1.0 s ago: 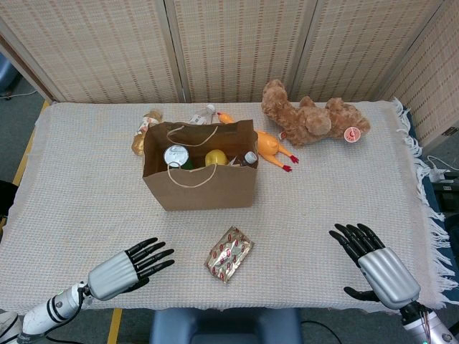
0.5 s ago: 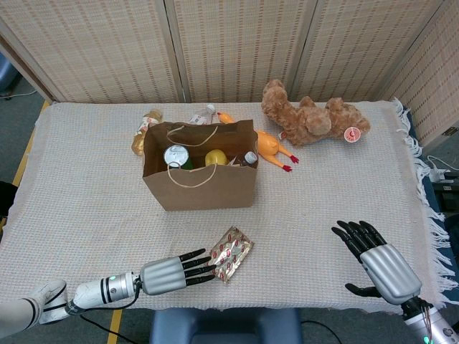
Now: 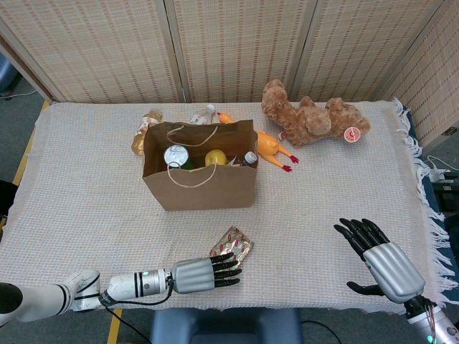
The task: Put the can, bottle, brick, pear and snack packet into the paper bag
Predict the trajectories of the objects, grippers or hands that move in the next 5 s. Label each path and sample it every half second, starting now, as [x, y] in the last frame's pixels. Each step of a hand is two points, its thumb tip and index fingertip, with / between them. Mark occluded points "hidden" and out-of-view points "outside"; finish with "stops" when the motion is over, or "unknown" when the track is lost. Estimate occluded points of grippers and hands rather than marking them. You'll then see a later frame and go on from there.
gold foil snack packet: [229, 254] [232, 249] [236, 239] [237, 237] [233, 238] [226, 239] [176, 232] [115, 204] [97, 166] [141, 152] [182, 155]
left robot hand: [217, 280]/[240, 281] [231, 272]/[252, 274] [237, 261]/[256, 260] [236, 256]/[254, 254] [231, 253]/[244, 251] [223, 254]/[233, 254] [189, 243]/[199, 236] [124, 211]/[134, 196] [100, 168]/[109, 151] [135, 146]/[148, 137] [180, 151]/[190, 135]

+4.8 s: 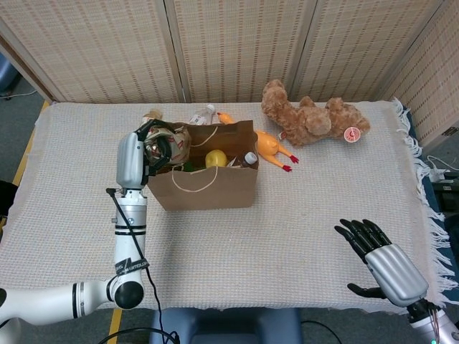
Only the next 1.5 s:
gold foil snack packet: [169, 146] [202, 168] hidden hidden
left robot hand: [162, 139]/[175, 131] [206, 169]/[214, 142] [197, 165]/[193, 120] [116, 196]/[108, 156]

